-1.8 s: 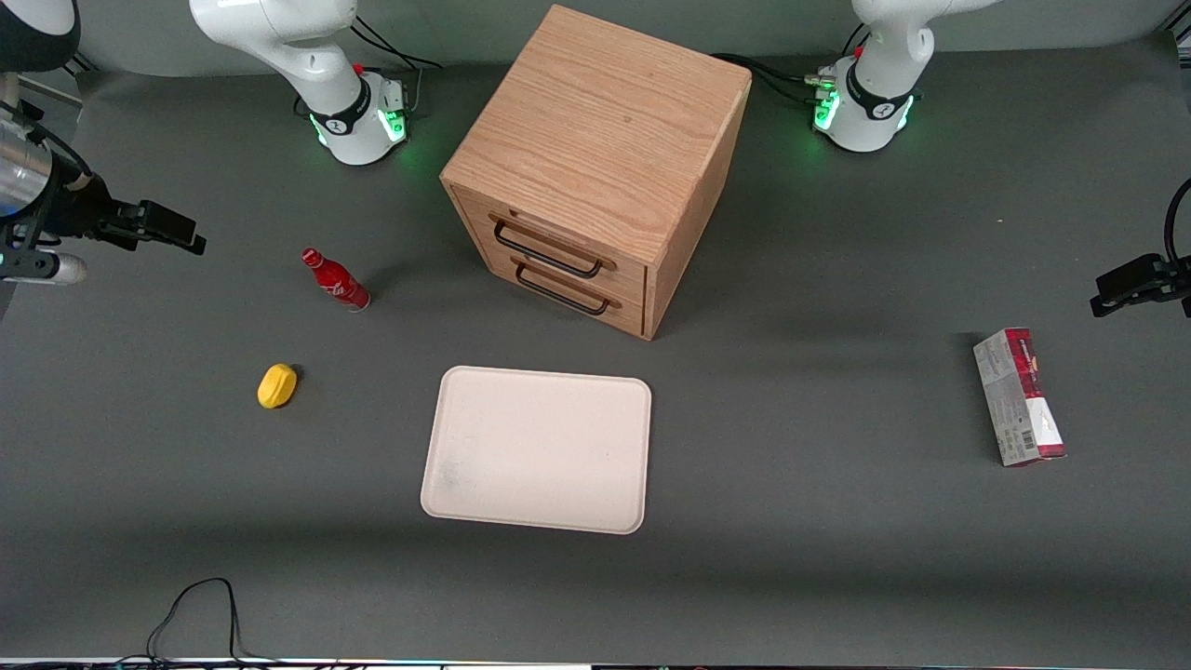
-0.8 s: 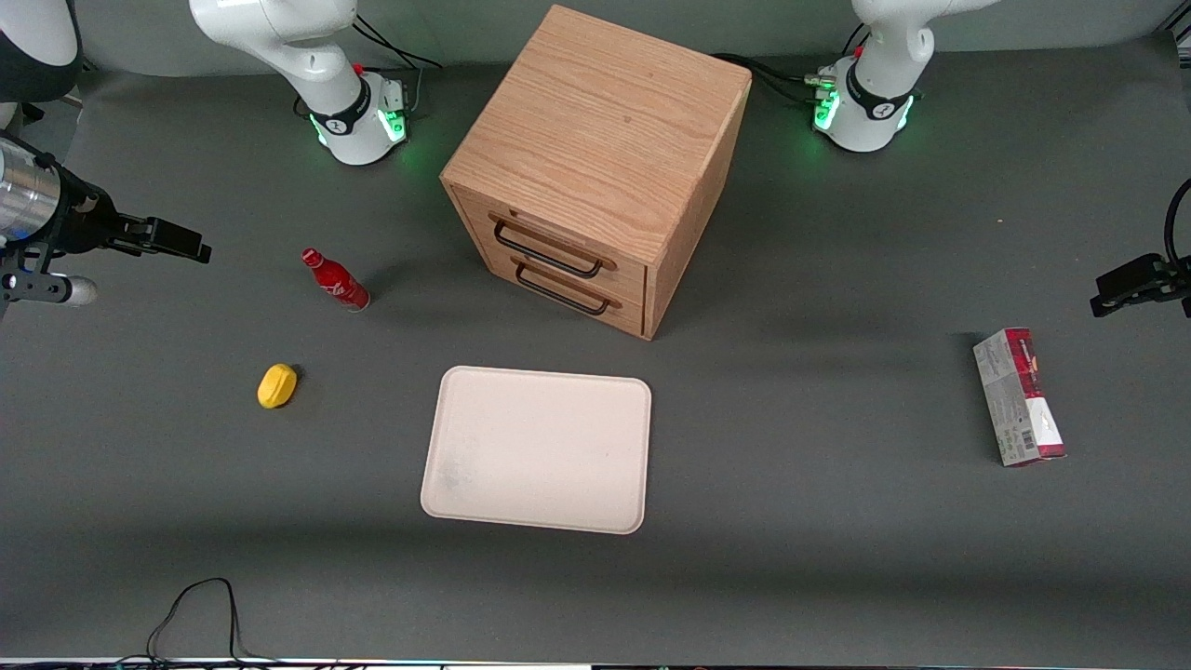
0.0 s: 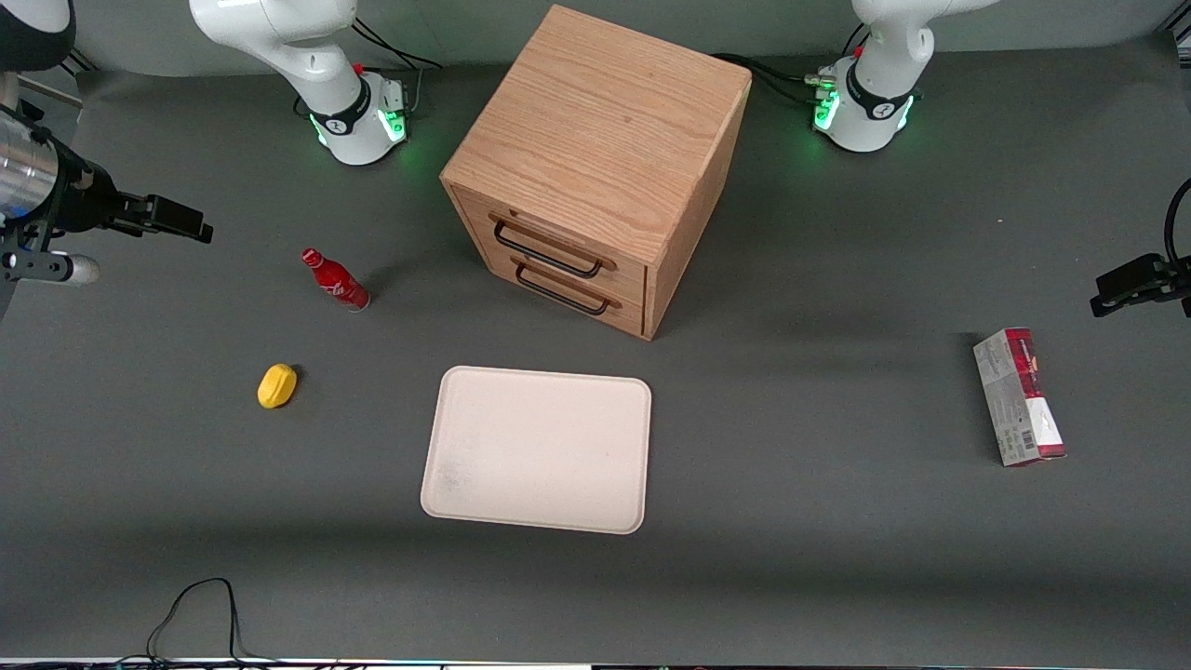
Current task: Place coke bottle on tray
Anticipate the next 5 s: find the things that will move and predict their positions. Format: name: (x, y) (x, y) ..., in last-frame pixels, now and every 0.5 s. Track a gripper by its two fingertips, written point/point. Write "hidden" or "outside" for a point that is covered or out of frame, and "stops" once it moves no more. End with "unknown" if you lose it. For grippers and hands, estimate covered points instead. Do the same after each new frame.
gripper: (146, 230)/(209, 236) (150, 156)/(211, 158) (182, 171)/(239, 174) (238, 207)/(292, 209) (247, 213)/(300, 215) (270, 233)/(320, 234) (284, 252)/(332, 254) (289, 258)/(336, 260) (295, 260)/(333, 261) (307, 262)/(326, 263) (308, 263)/(324, 263)

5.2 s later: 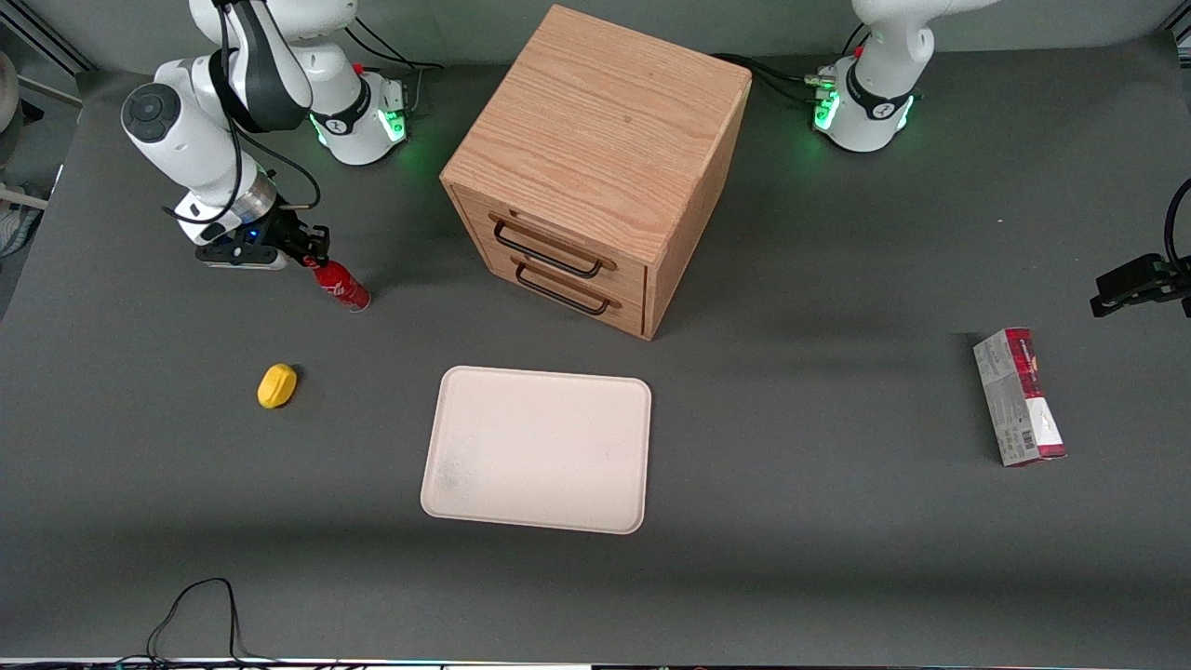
red coke bottle: (337, 281) (315, 268) (274, 243) (274, 263) (304, 317) (334, 370) (365, 410) (398, 438) (430, 466) stops
gripper: (308, 263)/(324, 263) (297, 255)/(313, 256) (240, 225)/(258, 227) (197, 214)/(216, 217) (212, 261)/(231, 266) (267, 342)/(286, 350) (334, 413)/(353, 420) (393, 451)/(410, 459) (403, 463)/(419, 472) (406, 464)/(422, 473) (389, 459)/(433, 483)

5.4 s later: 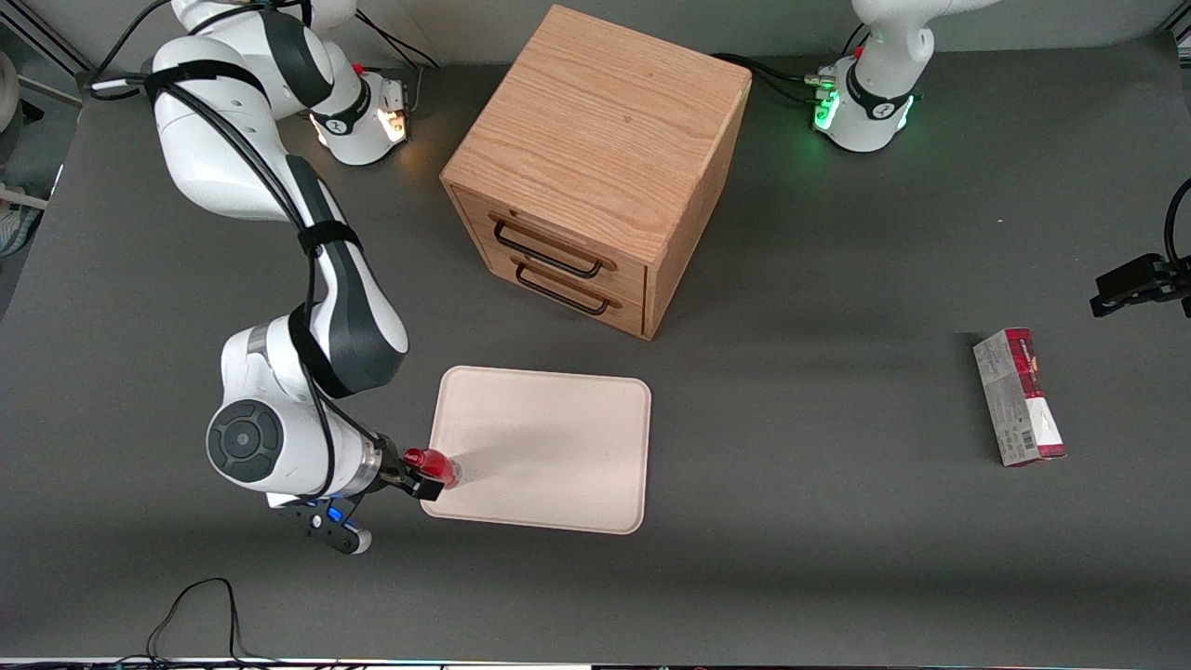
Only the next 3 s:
gripper: (385, 456)/(434, 483) (342, 410)/(396, 433) (257, 317)/(317, 327) (207, 249)/(270, 254) (166, 221)/(231, 225) (154, 219)/(220, 223) (140, 220)/(204, 225)

